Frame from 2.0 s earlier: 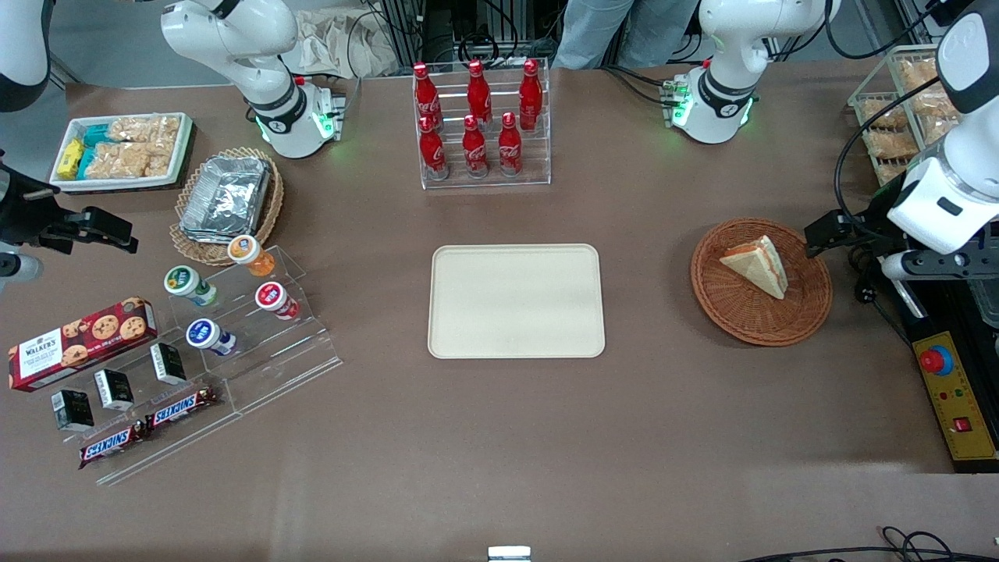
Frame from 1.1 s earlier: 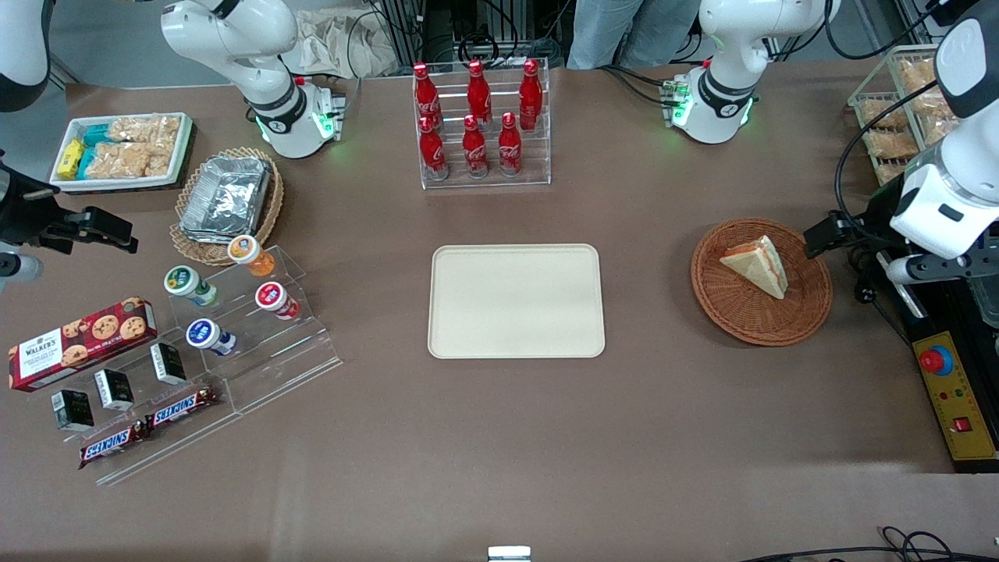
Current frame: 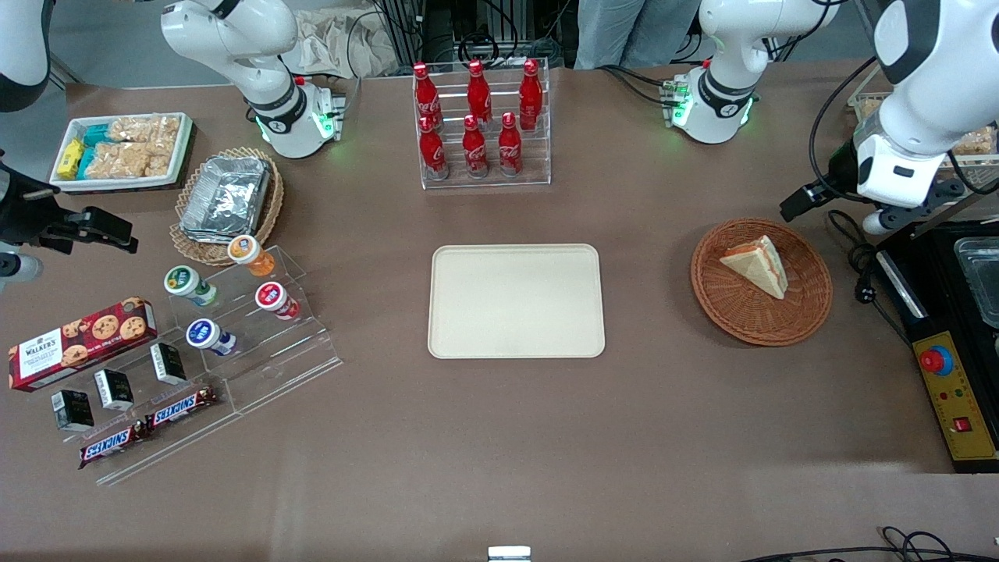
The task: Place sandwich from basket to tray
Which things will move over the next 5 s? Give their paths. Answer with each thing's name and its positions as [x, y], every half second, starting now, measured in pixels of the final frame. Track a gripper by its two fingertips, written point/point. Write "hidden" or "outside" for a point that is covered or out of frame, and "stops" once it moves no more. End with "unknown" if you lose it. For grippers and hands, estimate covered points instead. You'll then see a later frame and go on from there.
gripper: [786, 218]/[830, 196] [786, 216]/[825, 188] [787, 222]/[824, 193] [776, 235]/[808, 207] [766, 242]/[797, 216] [762, 254]/[792, 228] [758, 259]/[785, 232] [752, 263]/[778, 236] [746, 266]/[771, 240] [743, 268]/[768, 242] [747, 263]/[758, 252]

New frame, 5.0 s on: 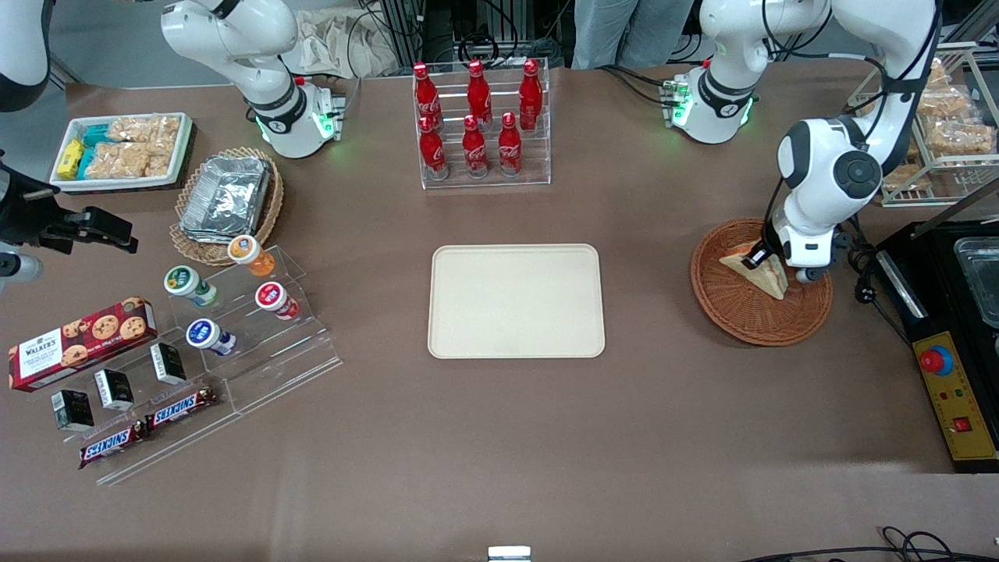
triangular sandwich: [759, 265] [760, 267] [770, 260] [784, 251] [757, 251] [716, 250] [668, 251] [635, 256] [606, 264] [589, 280] [582, 292]
gripper: [746, 264]/[758, 251] [748, 262]/[756, 254] [764, 250]/[770, 244] [775, 237]/[784, 232] [748, 232]/[758, 229] [709, 229]/[720, 227] [662, 230]/[673, 229] [628, 230]/[639, 231] [598, 231]/[609, 233] [585, 254]/[595, 256] [581, 268]/[591, 269]

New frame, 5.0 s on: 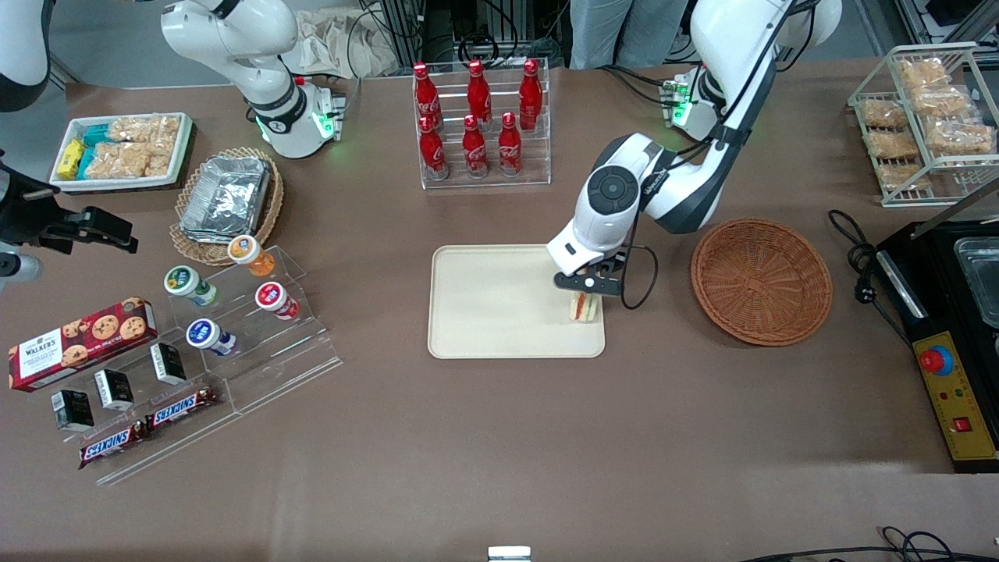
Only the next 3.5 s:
gripper: [581, 268]/[591, 270] [580, 274]/[589, 275] [575, 274]/[592, 276] [563, 271]/[603, 277] [561, 276]/[601, 281] [587, 280]/[635, 281] [651, 285]/[704, 284] [727, 268]/[784, 264]

